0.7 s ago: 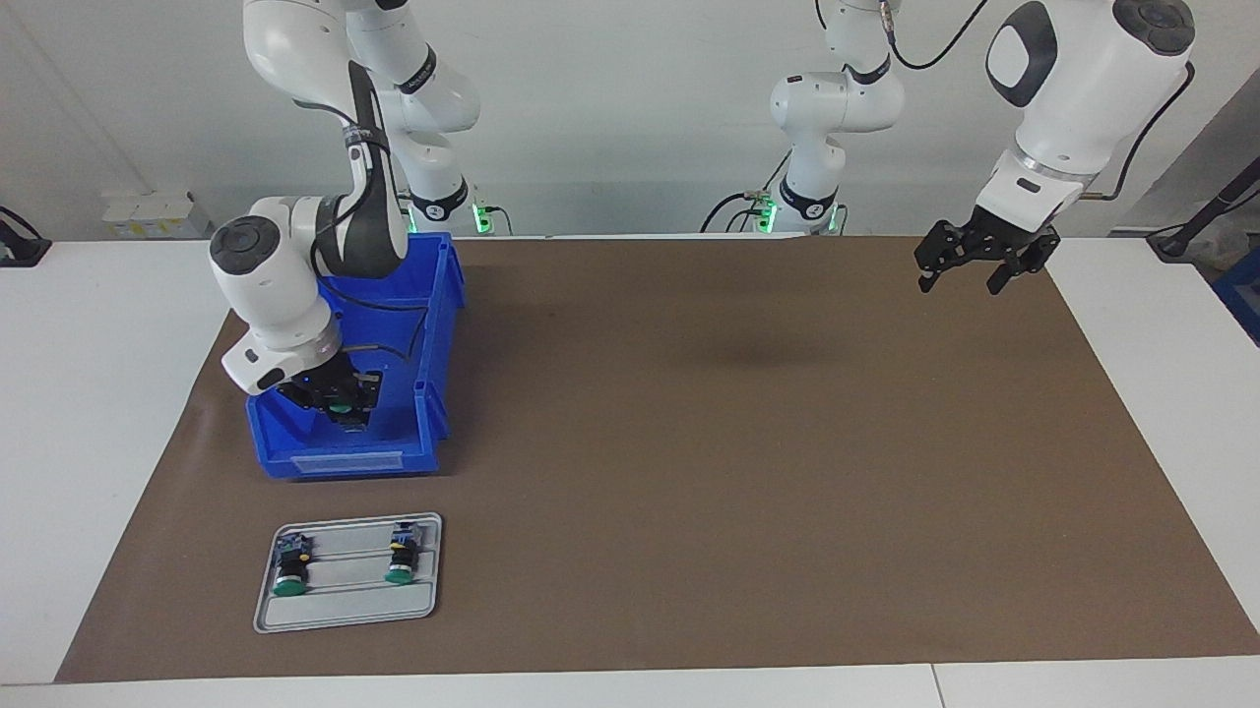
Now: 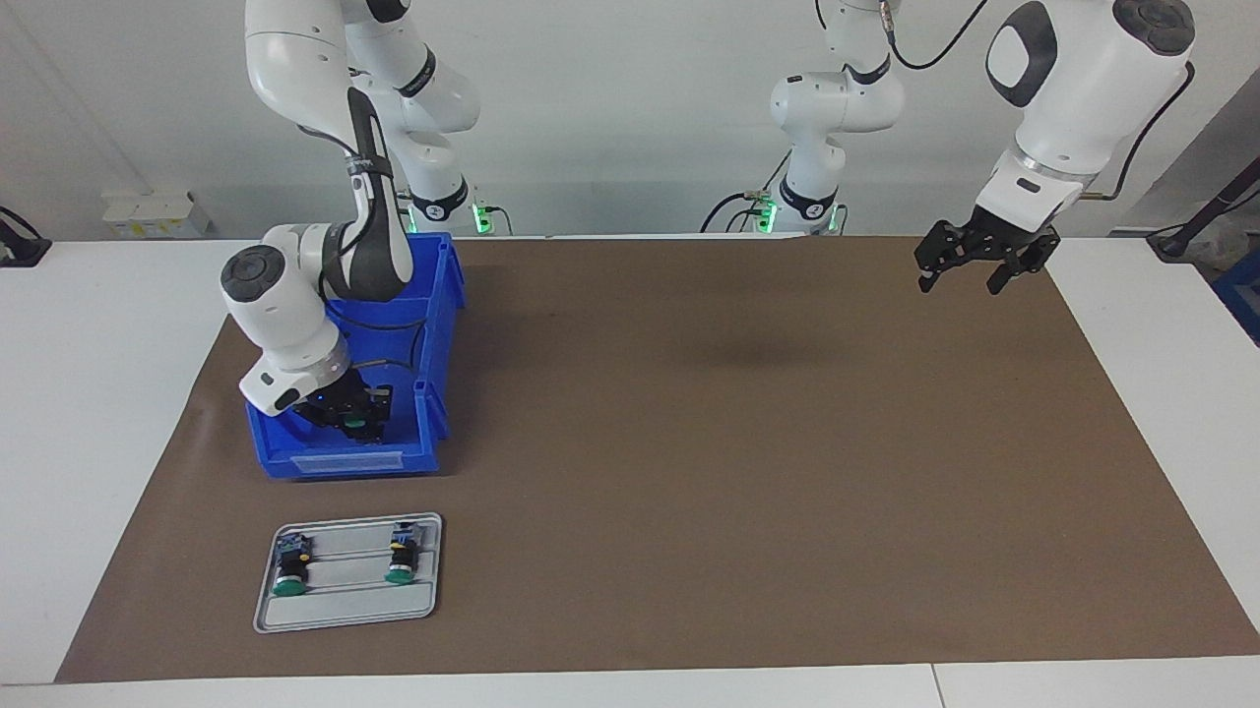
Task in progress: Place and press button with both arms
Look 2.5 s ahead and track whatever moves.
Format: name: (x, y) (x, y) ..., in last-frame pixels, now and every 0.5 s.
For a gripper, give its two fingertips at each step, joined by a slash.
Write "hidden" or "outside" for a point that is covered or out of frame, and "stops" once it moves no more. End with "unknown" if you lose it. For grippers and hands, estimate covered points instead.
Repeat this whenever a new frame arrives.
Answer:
robot's right gripper: (353, 433)/(378, 430) (336, 429)/(386, 425) (317, 380)/(376, 383) (319, 320)/(384, 326) (302, 282)/(372, 287) (304, 281)/(373, 287)

